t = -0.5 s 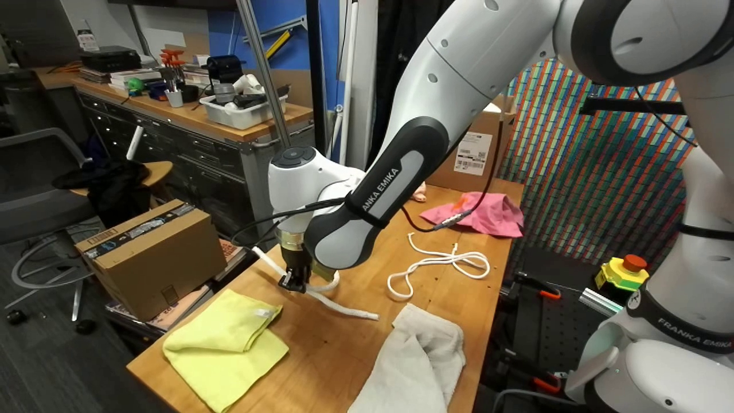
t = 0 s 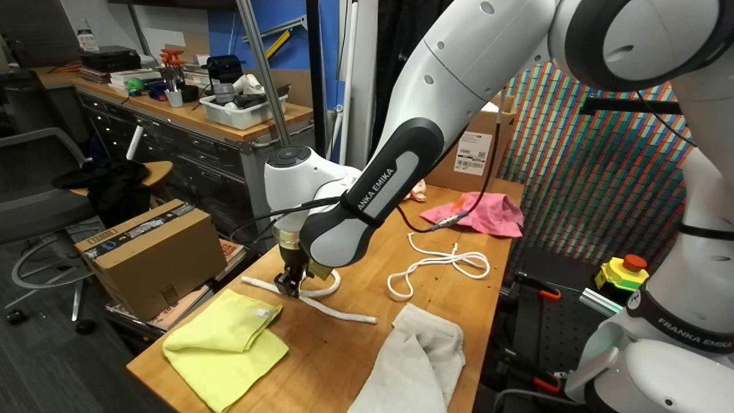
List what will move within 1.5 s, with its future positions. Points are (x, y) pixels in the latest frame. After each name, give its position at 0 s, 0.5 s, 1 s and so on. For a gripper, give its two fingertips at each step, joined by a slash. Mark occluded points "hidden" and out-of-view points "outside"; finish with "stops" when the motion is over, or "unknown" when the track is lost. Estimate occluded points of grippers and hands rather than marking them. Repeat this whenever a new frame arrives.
gripper: (309, 276)/(296, 294) (323, 260)/(304, 288) (360, 241)/(350, 273) (400, 212)/(399, 245)

